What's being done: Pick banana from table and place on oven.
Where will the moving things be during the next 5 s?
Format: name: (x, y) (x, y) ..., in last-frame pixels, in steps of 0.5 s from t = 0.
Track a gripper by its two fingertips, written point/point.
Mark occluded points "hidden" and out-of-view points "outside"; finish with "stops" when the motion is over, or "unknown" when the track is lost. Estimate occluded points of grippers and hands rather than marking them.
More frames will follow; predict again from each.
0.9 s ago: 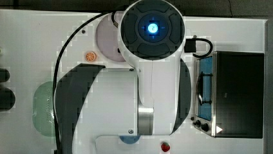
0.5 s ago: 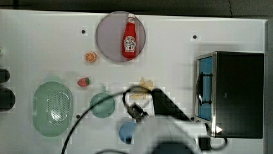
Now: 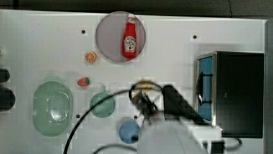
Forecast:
peeled yellow banana: (142, 88) (142, 88) (142, 88) (142, 88) (142, 88) hidden hidden hidden (168, 77) (199, 81) (235, 83)
gripper: (167, 124)/(146, 100) (151, 104)/(135, 87) (151, 101)/(138, 87) (152, 101)/(141, 87) (147, 103)/(137, 92) (143, 94)/(138, 88) (146, 94)/(142, 89) (153, 87)/(146, 79) (168, 85)/(160, 75) (199, 89)/(193, 81) (245, 95)/(238, 88)

